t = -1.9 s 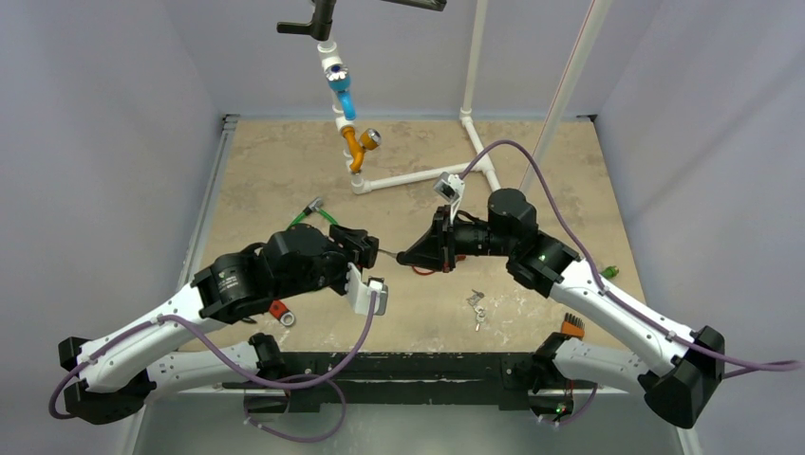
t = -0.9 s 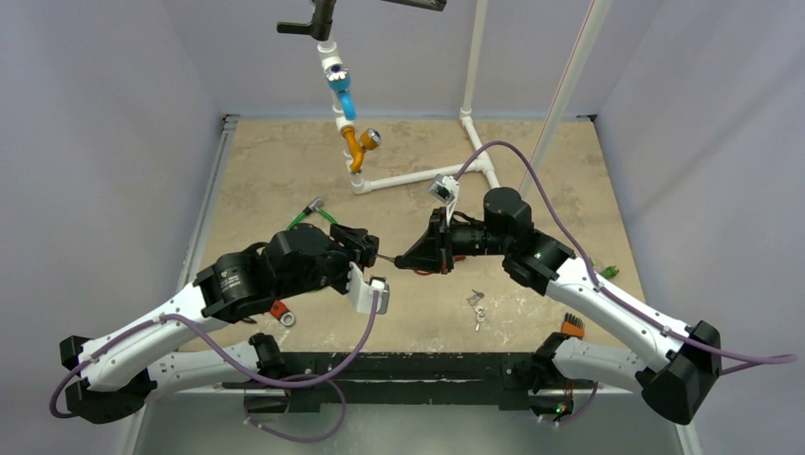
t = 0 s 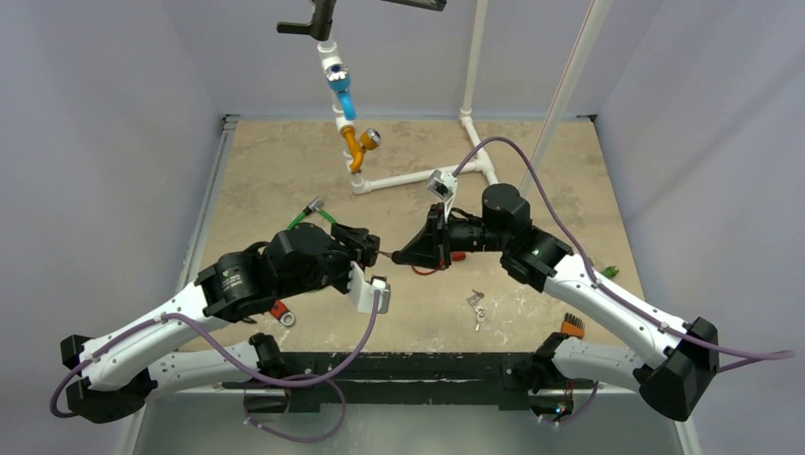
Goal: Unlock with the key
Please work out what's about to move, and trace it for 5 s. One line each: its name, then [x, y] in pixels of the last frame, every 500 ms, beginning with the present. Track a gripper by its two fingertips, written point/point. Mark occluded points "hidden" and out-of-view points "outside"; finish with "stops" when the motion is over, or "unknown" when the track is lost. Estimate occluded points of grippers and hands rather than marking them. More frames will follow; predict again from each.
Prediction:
black padlock: [366, 249] [362, 244] [360, 243] [361, 245] [369, 247] [371, 244] [379, 247] [381, 255] [374, 266] [371, 272] [365, 273]
black-headed key: [390, 255] [385, 251] [380, 248] [376, 246] hidden hidden hidden hidden hidden hidden [386, 273]
robot's left gripper: [368, 233]/[364, 257] [364, 229]/[360, 253] [359, 226]/[355, 249] [362, 226]/[357, 249] [374, 229]/[368, 252] [376, 225]/[373, 248] [355, 199]/[367, 250] [364, 239]/[369, 286] [375, 261]/[373, 280] [368, 270]/[367, 281] [363, 270]/[363, 281]
robot's right gripper: [396, 257]/[397, 256] [391, 254]/[392, 252] [383, 252]/[383, 251] [373, 248]/[374, 247] [367, 258]/[377, 241] [372, 246]/[375, 242] [382, 253]/[387, 246] [385, 264]/[389, 255] [377, 273]/[380, 263] [372, 279]/[375, 268] [379, 273]/[391, 242]

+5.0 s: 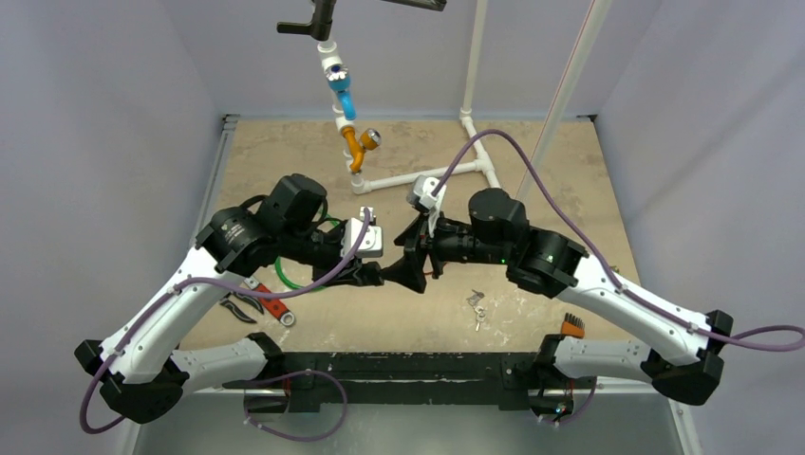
black padlock: [365, 273] [367, 267] [370, 257] [370, 255] [366, 265] stops
black-headed key: [386, 273] [389, 261] [392, 250] [391, 248] [388, 259] [390, 267] stops
robot's left gripper: [362, 270]/[362, 281] [363, 262]/[364, 273] [369, 251]/[371, 261] [365, 251]/[368, 261] [362, 262]/[364, 273] [363, 268]/[364, 279] [362, 267]/[363, 278] [363, 267]/[364, 278] [363, 266]/[364, 277] [357, 266]/[357, 278] [356, 263]/[356, 275]
robot's right gripper: [382, 272]/[394, 241] [411, 235]/[412, 234] [396, 242]/[398, 240] [396, 240]/[415, 226] [410, 252]/[420, 234] [395, 272]/[398, 255] [393, 271]/[395, 259] [390, 267]/[393, 256] [389, 271]/[390, 269] [381, 273]/[382, 272] [380, 273]/[381, 271]

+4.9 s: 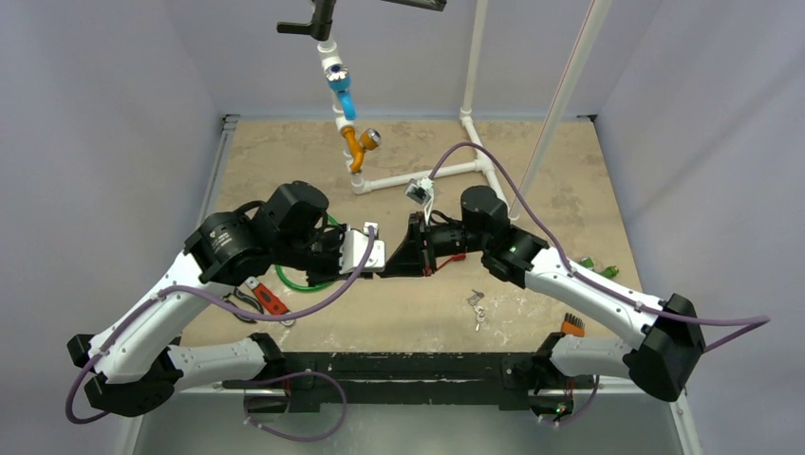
black padlock: [366, 265] [368, 265] [374, 268] [374, 271] [375, 272] [381, 268] [382, 265] [381, 264] [379, 270] [382, 276] [388, 281]
robot's left gripper: [356, 264]/[356, 276] [366, 258]/[366, 270] [371, 263]/[371, 274] [371, 266]/[371, 278] [370, 265]/[370, 284] [351, 254]/[352, 291] [356, 239]/[357, 265] [360, 251]/[359, 259] [358, 256]/[357, 261] [367, 279]/[363, 286] [368, 281]/[362, 297]
robot's right gripper: [380, 273]/[380, 272] [393, 259]/[398, 243] [390, 260]/[394, 238] [379, 283]/[380, 263] [375, 276]/[376, 266] [386, 269]/[389, 260] [386, 269]/[389, 261] [386, 265]/[389, 258] [382, 268]/[385, 265] [385, 279]/[390, 278] [390, 281]/[396, 281]

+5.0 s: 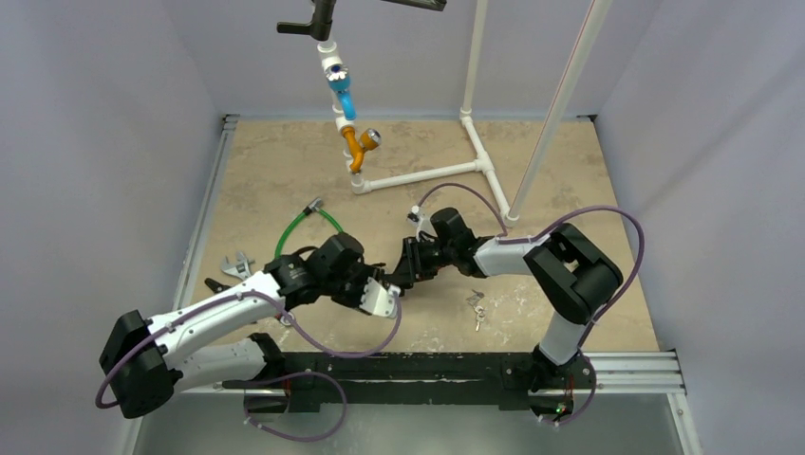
robot's left gripper: [368, 275]/[363, 293] [353, 255]/[353, 278] [317, 239]/[327, 260] [303, 245]/[318, 267] [303, 246]/[319, 270] [301, 245]/[321, 272] stops
robot's right gripper: [391, 282]/[396, 281] [381, 291]/[389, 289] [388, 285]/[408, 277] [426, 259]/[451, 256] [463, 293]/[487, 296] [463, 295]/[480, 298] [464, 292]/[476, 294] [465, 287]/[467, 288] [461, 279]/[480, 281] [468, 283]/[477, 284] [470, 283]/[472, 283]

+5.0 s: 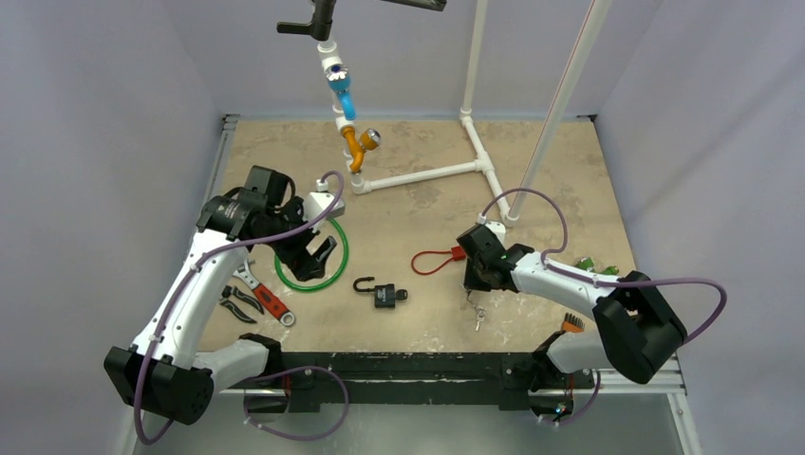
small silver keys on a ring: [469, 294] [465, 292] [468, 294] [466, 292] [465, 290] [461, 286] [441, 269] [424, 259] [413, 254] stops
robot's left gripper: [303, 246]/[324, 274] [296, 238]/[317, 271] [298, 241]/[319, 275] [297, 241]/[318, 275] [297, 241]/[318, 275] [303, 246]/[320, 284] [320, 238]/[325, 287] [377, 250]/[366, 297] [391, 237]/[398, 280] [401, 255]/[406, 278] [405, 245]/[409, 258]
robot's right gripper: [470, 283]/[471, 283] [466, 276]/[468, 276] [463, 283]/[478, 284] [465, 288]/[474, 289] [465, 285]/[468, 286] [465, 284]/[466, 285] [450, 270]/[451, 270] [429, 251]/[431, 251] [418, 249]/[419, 248] stops

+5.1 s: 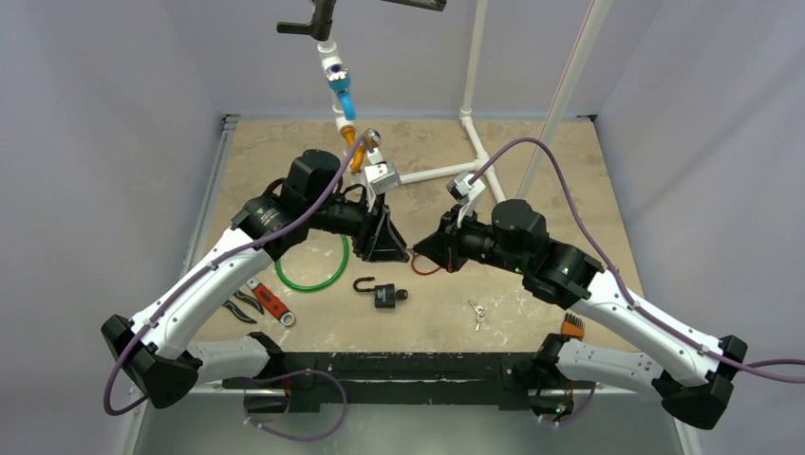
small silver keys on a ring: [410, 250] [409, 252] [410, 249] [408, 248] [404, 250] [401, 252] [397, 253] [394, 251] [396, 251] [397, 255] [395, 260]
robot's left gripper: [406, 246]/[409, 256] [406, 247]/[407, 250] [395, 237]/[400, 260] [393, 238]/[398, 264] [402, 251]/[404, 261] [401, 255]/[401, 257] [391, 246]/[395, 276] [398, 254]/[398, 260] [393, 260]/[393, 263] [388, 252]/[388, 253] [387, 256]/[388, 258]
robot's right gripper: [416, 245]/[417, 244] [413, 247]/[414, 245] [414, 243]/[415, 242] [413, 242]/[415, 241] [405, 241]/[407, 240] [403, 246]/[404, 245] [398, 247]/[399, 246] [397, 246]/[398, 245] [400, 244]/[401, 243] [404, 249]/[405, 248] [400, 258]/[402, 257]

